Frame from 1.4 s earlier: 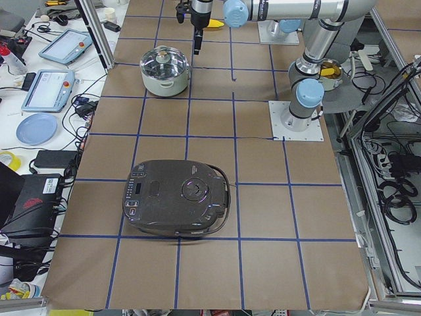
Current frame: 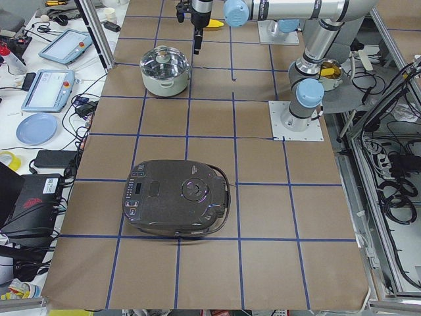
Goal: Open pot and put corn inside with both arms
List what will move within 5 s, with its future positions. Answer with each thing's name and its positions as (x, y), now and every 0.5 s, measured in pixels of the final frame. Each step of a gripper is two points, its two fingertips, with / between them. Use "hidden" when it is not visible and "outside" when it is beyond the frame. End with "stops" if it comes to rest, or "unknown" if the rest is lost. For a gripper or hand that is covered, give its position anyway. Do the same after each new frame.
glass pot lid: (164, 62) (164, 62) (164, 62) (164, 62) (164, 62) (164, 62) (164, 62) (163, 62) (163, 61) (162, 61) (168, 92)
yellow corn cob: (210, 24) (210, 24) (210, 24) (210, 24) hidden hidden hidden hidden hidden (210, 24) (203, 16)
right gripper: (197, 54)/(197, 47) (194, 55)/(195, 49) (192, 56)/(193, 50) (187, 58)/(188, 52) (171, 64)/(171, 57) (166, 62)/(167, 56) (162, 61)/(163, 56) (161, 59)/(161, 55) (161, 58)/(161, 53) (160, 57)/(161, 52) (165, 88)/(165, 84)

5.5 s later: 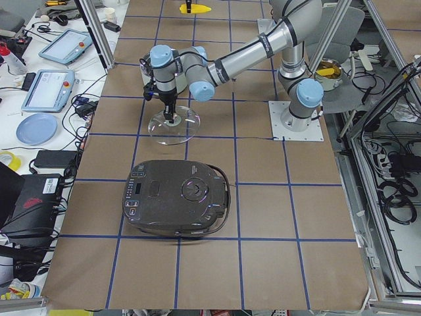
glass pot lid: (174, 125) (179, 131) (180, 133) stops
yellow corn cob: (195, 9) (183, 10) (172, 23) (161, 35) (163, 48) (166, 60) (164, 70) stops
left gripper: (189, 13)/(189, 8) (176, 13)/(176, 8) (164, 25)/(164, 20) (152, 37)/(153, 32) (154, 50)/(155, 45) (158, 61)/(159, 56) (161, 64)/(162, 57) (164, 48)/(165, 41) outside outside outside
right gripper: (170, 122)/(170, 118) (176, 127)/(176, 122) (176, 124)/(175, 118) (176, 120)/(175, 114) (182, 83)/(181, 78) (189, 50)/(189, 45) (198, 49)/(198, 43) (194, 48)/(194, 41) (191, 47)/(191, 41) stops

